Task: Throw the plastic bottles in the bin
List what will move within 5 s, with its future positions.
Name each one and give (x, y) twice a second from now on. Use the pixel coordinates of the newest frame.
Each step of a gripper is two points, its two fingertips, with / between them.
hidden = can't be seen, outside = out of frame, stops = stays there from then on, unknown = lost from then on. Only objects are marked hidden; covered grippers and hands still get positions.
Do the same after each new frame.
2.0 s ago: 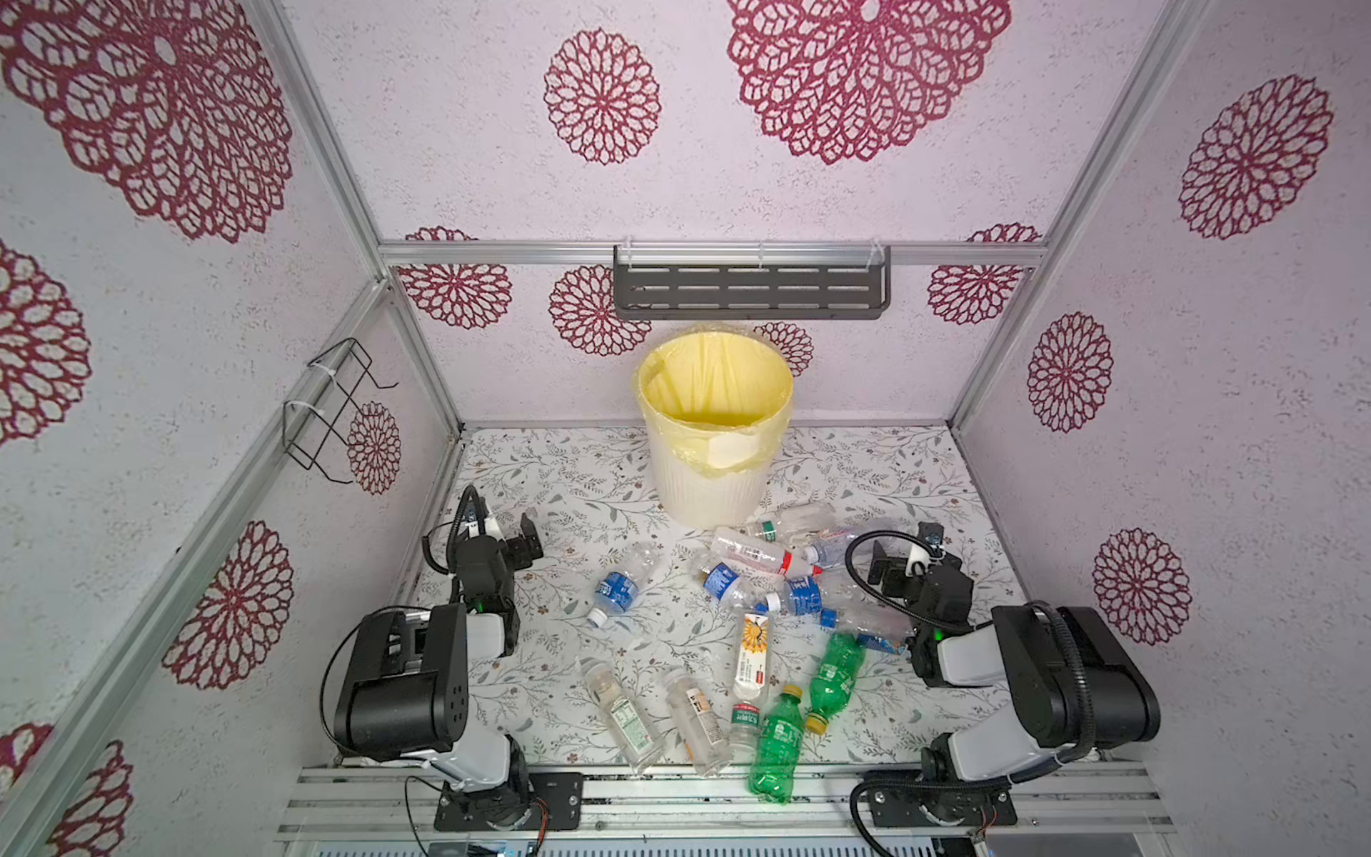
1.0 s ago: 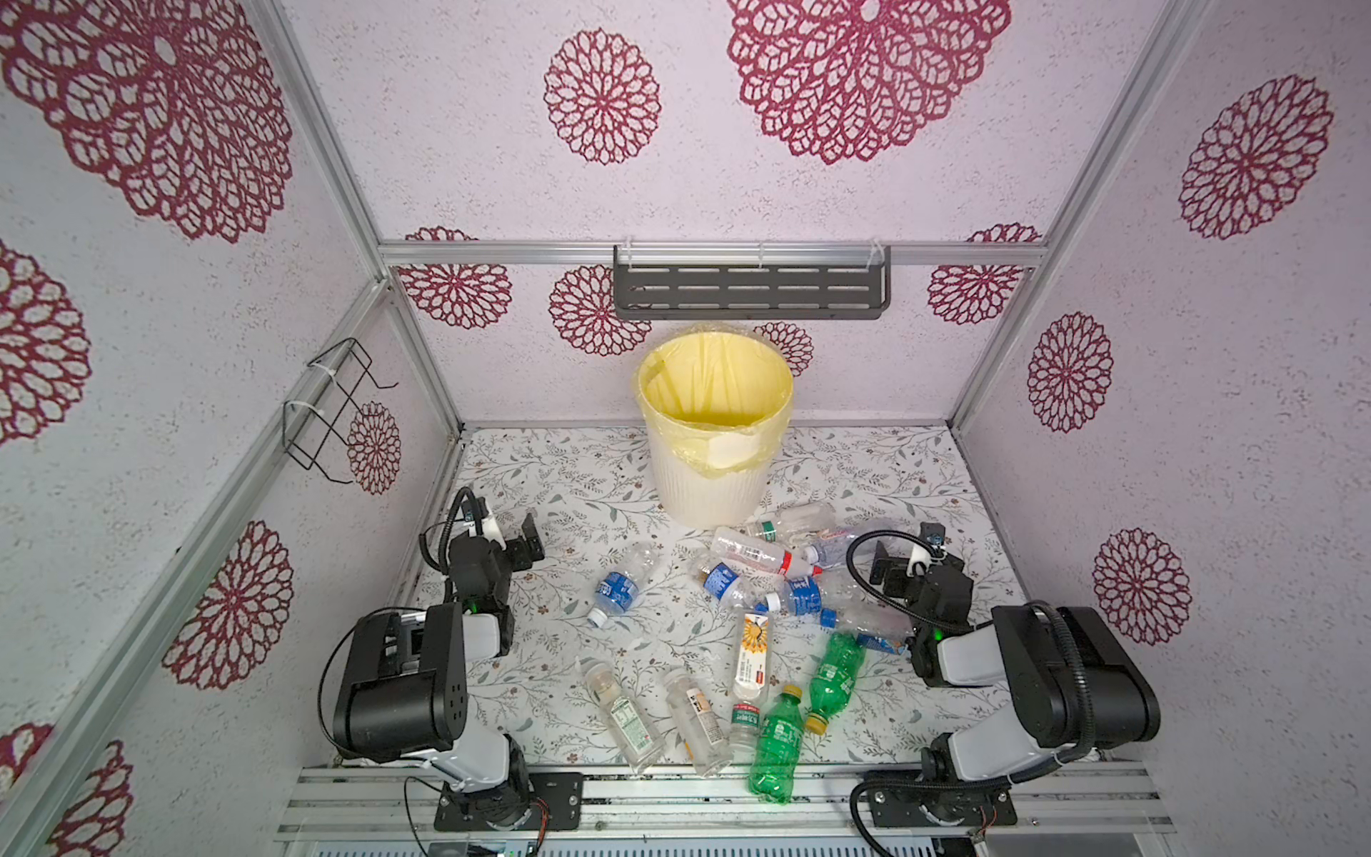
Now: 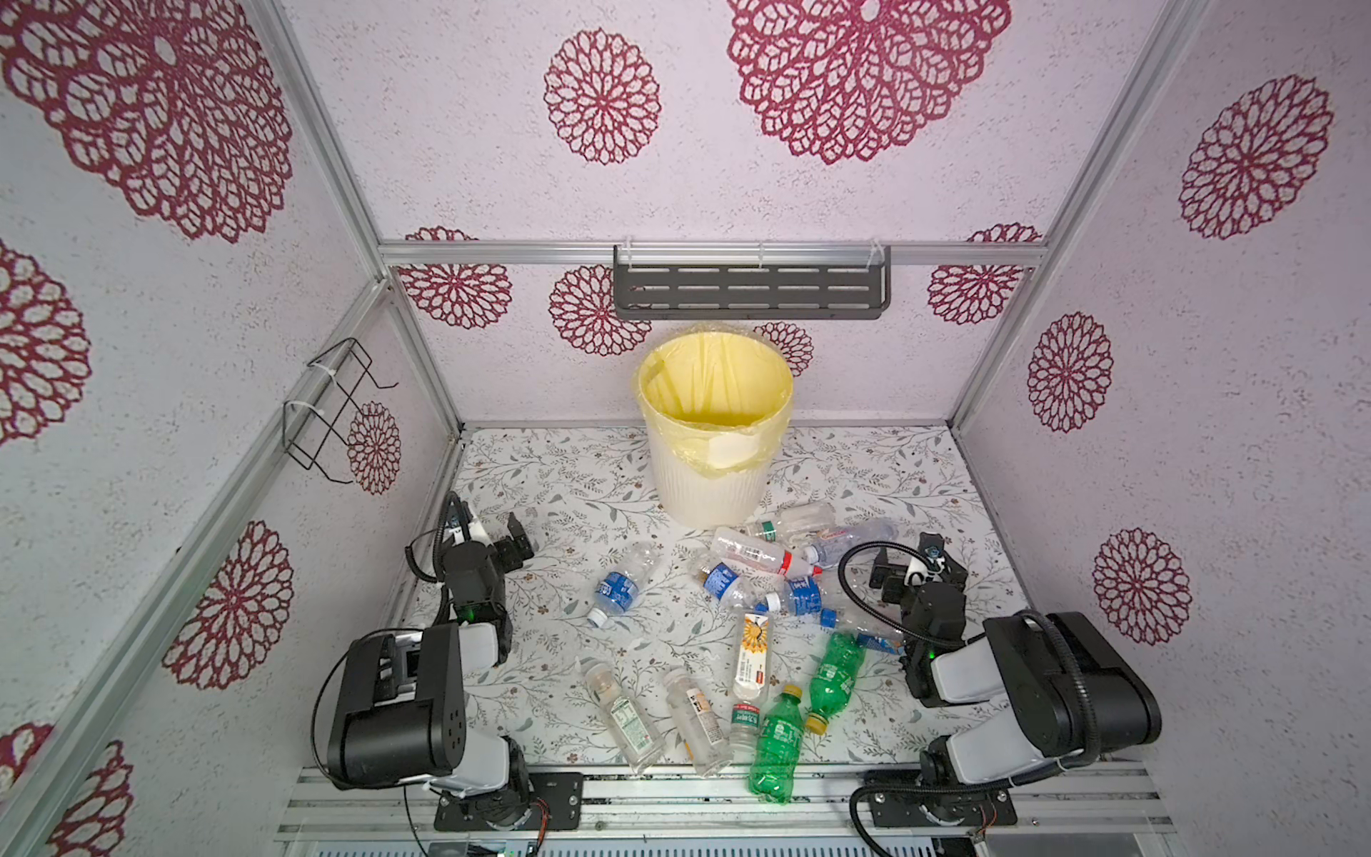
robot's left gripper: (458, 534)/(511, 517) (434, 519)/(488, 493) (456, 505)/(505, 475) (533, 519)/(579, 494) (561, 543)/(608, 520) (566, 565)/(614, 543) (567, 564)/(615, 543) (565, 571)/(612, 550) (562, 584)/(609, 562) stops
robot's right gripper: (883, 545)/(941, 552) (890, 520)/(949, 531) (884, 533)/(940, 549) (872, 577)/(925, 600) (861, 599)/(914, 623) (853, 612)/(908, 634) (847, 616)/(905, 636) (822, 651)/(879, 674) (815, 665)/(864, 690) (817, 668)/(849, 687) (821, 662)/(846, 677)

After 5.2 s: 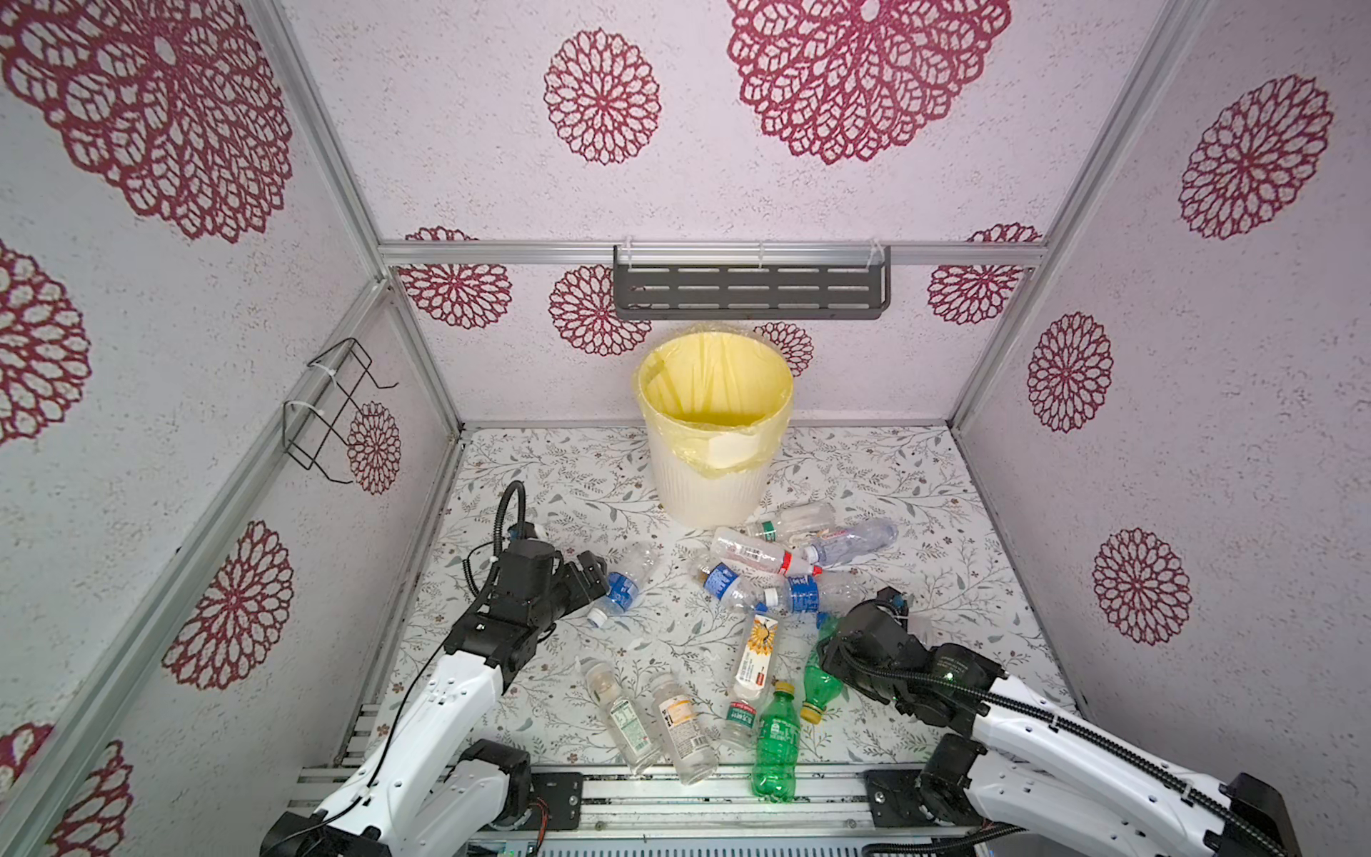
green soda bottle with yellow cap: (827, 671) (831, 632) (838, 591) (823, 541) (815, 480) (807, 424) (804, 388) (722, 384) hidden hidden hidden
robot's left gripper: (558, 587)/(604, 563) (558, 565)/(603, 538) (561, 544)/(606, 516) (566, 534)/(610, 505) (567, 539)/(610, 509) (563, 546)/(606, 516) (561, 550)/(604, 520) (559, 553)/(602, 524) (553, 558)/(597, 526) (556, 568)/(597, 533) (565, 587)/(606, 550)
robot's right gripper: (819, 647)/(844, 662) (825, 612)/(849, 624) (833, 574)/(856, 586) (819, 522)/(840, 533) (811, 448)/(829, 458) (809, 425)/(825, 431) (808, 382)/(824, 389) (727, 307)/(768, 328) (778, 353)/(821, 370) (797, 448)/(842, 462) (819, 511)/(864, 528)

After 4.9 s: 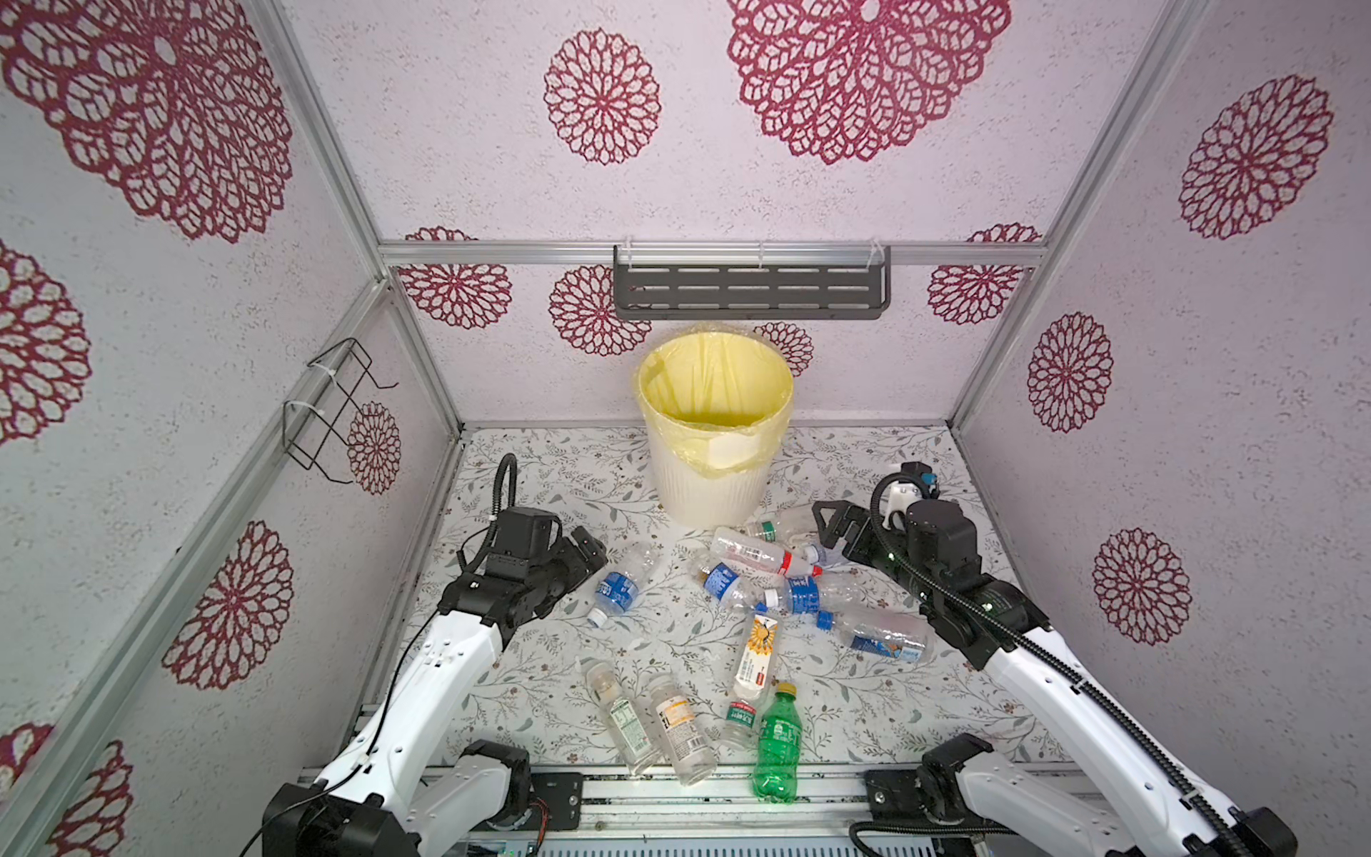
robot's left gripper: (563, 585)/(604, 547) (559, 617)/(603, 577) (564, 652)/(614, 612) (602, 671)/(658, 640) (592, 699)/(649, 666) (578, 711)/(632, 675) (584, 730)/(637, 695) (588, 735)/(640, 698) (589, 728)/(632, 693) (599, 722)/(632, 699) (600, 706)/(630, 684)
robot's right gripper: (816, 505)/(862, 522) (831, 545)/(877, 563) (844, 565)/(890, 584) (860, 588)/(903, 607) (846, 604)/(891, 625) (852, 609)/(896, 634) (855, 615)/(901, 642) (858, 616)/(904, 643) (859, 617)/(903, 646) stops

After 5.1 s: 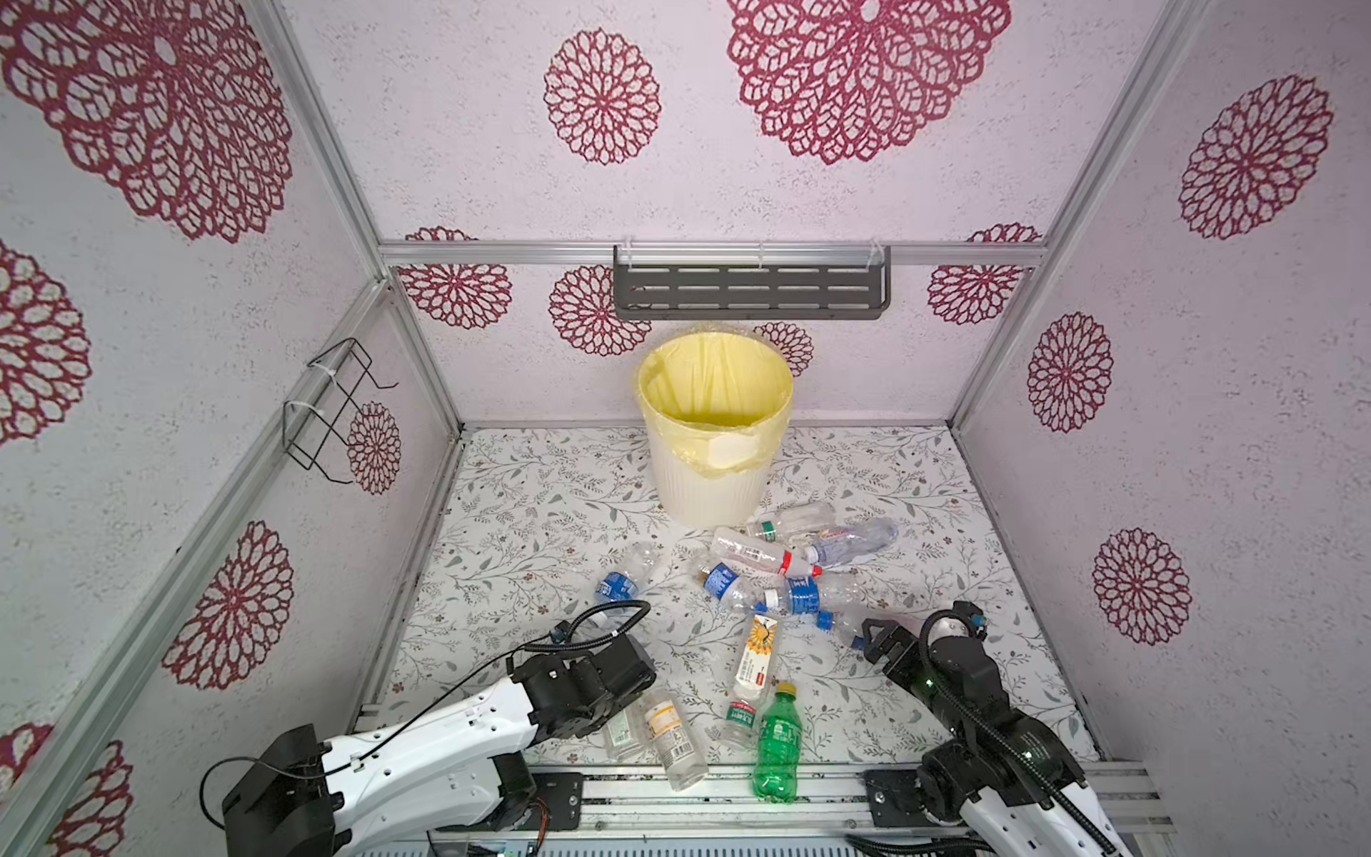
clear bottle with pale green label: (617, 709) (609, 688) (610, 655) (629, 593) (649, 523) (651, 460) (643, 416) (656, 365) (681, 319) hidden hidden
robot's left gripper: (599, 702)/(628, 680) (588, 682)/(616, 660) (591, 649)/(619, 628) (614, 585)/(642, 564) (643, 512)/(670, 493) (644, 454)/(670, 436) (628, 406)/(649, 389) (641, 361)/(660, 343) (668, 310)/(707, 277) (610, 324)/(656, 295) (601, 431)/(644, 404)
robot's right gripper: (864, 625)/(907, 655) (864, 625)/(907, 655) (860, 628)/(904, 658) (865, 610)/(909, 638) (867, 608)/(915, 639) (849, 589)/(897, 617) (849, 577)/(895, 606) (852, 576)/(898, 606) (856, 575)/(899, 607) (859, 581)/(903, 613) (866, 602)/(915, 639)

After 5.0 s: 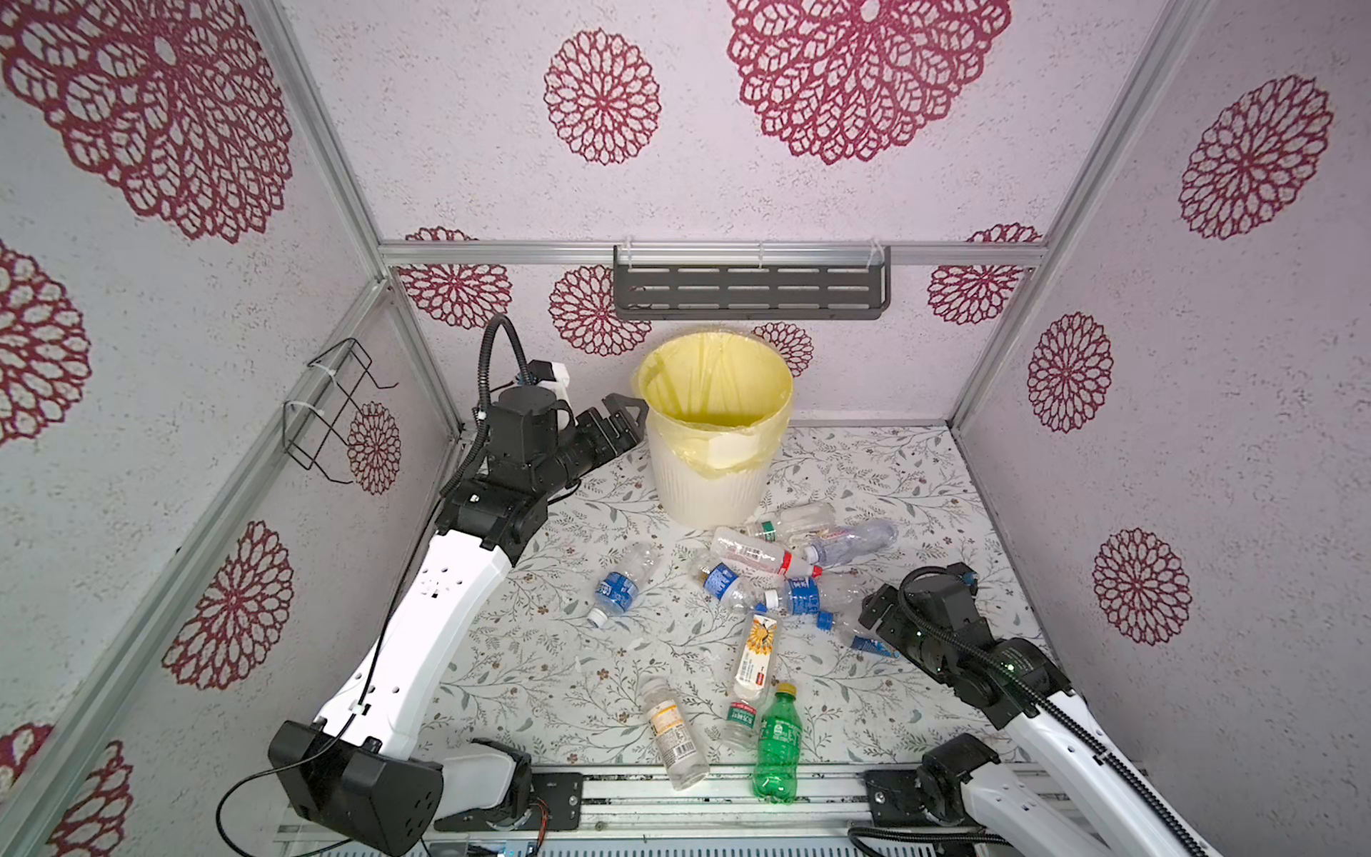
green soda bottle with yellow cap: (778, 746) (778, 746) (778, 746) (778, 746) (778, 746) (778, 746) (778, 746) (778, 747) (781, 749) (791, 740) (818, 719)
robot's left gripper: (601, 431)/(644, 404) (595, 473)/(636, 446) (598, 507)/(636, 478) (588, 522)/(628, 494) (573, 546)/(615, 517) (559, 555)/(600, 525) (555, 560)/(597, 529) stops
robot's right gripper: (866, 602)/(915, 639) (847, 613)/(895, 647) (825, 626)/(875, 656) (814, 640)/(864, 668) (789, 667)/(841, 688) (777, 688)/(830, 708) (768, 702)/(818, 722) (768, 718)/(811, 737) (768, 722)/(803, 740) (782, 711)/(812, 730) (811, 690)/(840, 709)

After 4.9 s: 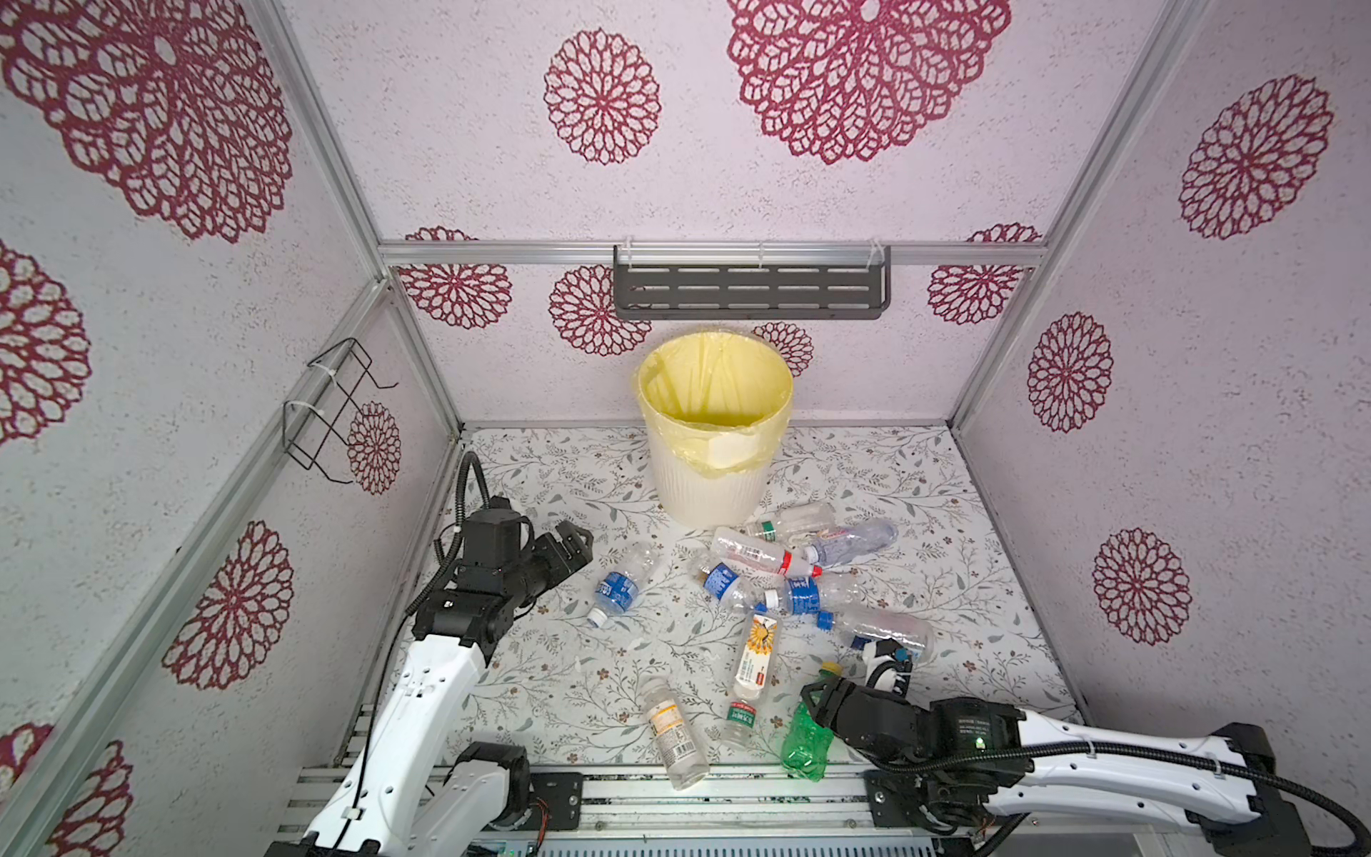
green soda bottle with yellow cap: (812, 724) (831, 699) (832, 656) (816, 598) (800, 528) (790, 468) (786, 441) hidden hidden hidden hidden
robot's right gripper: (805, 694)/(834, 714) (827, 672)/(855, 693) (826, 635)/(855, 657) (807, 570)/(836, 589) (794, 499)/(821, 517) (784, 434)/(811, 451) (783, 411)/(809, 428) (726, 269)/(771, 295) (753, 311)/(803, 332) (796, 389)/(848, 405) (835, 480)/(888, 496)

